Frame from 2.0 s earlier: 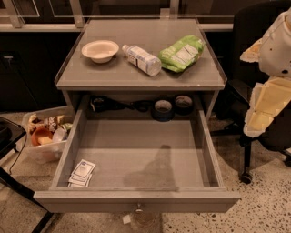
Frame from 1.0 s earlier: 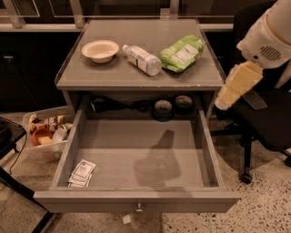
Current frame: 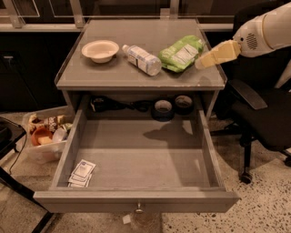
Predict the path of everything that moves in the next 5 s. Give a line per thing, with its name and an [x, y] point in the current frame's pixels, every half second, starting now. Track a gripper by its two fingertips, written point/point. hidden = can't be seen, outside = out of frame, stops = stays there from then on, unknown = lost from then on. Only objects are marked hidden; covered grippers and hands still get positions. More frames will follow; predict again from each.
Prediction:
robot gripper: [198, 65]/[233, 44] [196, 54]/[228, 45] [195, 49]/[226, 46] [186, 37]/[217, 50] [177, 24]/[208, 53] [168, 15]/[200, 57] [159, 15]/[193, 63] [160, 16]/[193, 65] [163, 17]/[191, 67] [167, 18]/[189, 70] [170, 20]/[187, 72]

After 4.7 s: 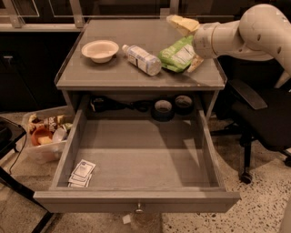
green chip bag: [181, 54] [181, 54] [181, 54] [180, 53] [180, 53] [180, 53] [180, 50] [181, 47] [182, 46] [186, 47] [193, 42]
robot gripper: [168, 19]/[189, 71] [171, 20]/[186, 73] [173, 22]/[183, 74] [176, 23]/[181, 72] [180, 24]/[180, 71] [181, 28]/[178, 70] [180, 40]/[178, 64] [179, 50]/[178, 58] [180, 49]/[180, 56] [187, 46]/[186, 52] [195, 40]/[194, 46]

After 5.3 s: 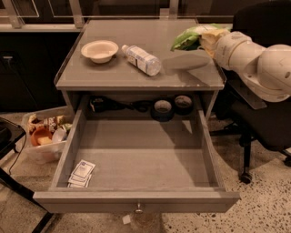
green chip bag: [199, 37] [203, 30] [201, 35] [194, 45] [182, 62] [164, 85] [147, 106] [141, 110] [137, 110] [132, 125] [131, 152]
robot gripper: [201, 34]/[200, 40] [209, 26]/[207, 33] [210, 32]/[207, 40] [208, 42]/[206, 51] [199, 60]/[197, 68] [179, 80]/[179, 87] [159, 98]/[160, 103] [146, 111]/[148, 115] [138, 116]/[141, 121] [135, 126]/[139, 129] [137, 138]/[141, 142]

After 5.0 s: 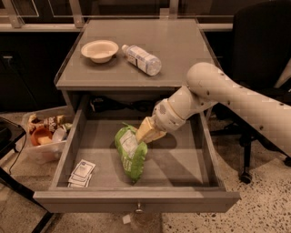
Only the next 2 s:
green chip bag: [131, 152] [129, 156] [128, 157] [136, 160] [144, 162]
robot gripper: [137, 138]/[141, 142] [135, 147]/[139, 149] [135, 150]/[139, 152] [127, 146]/[151, 154] [120, 142]/[162, 156]

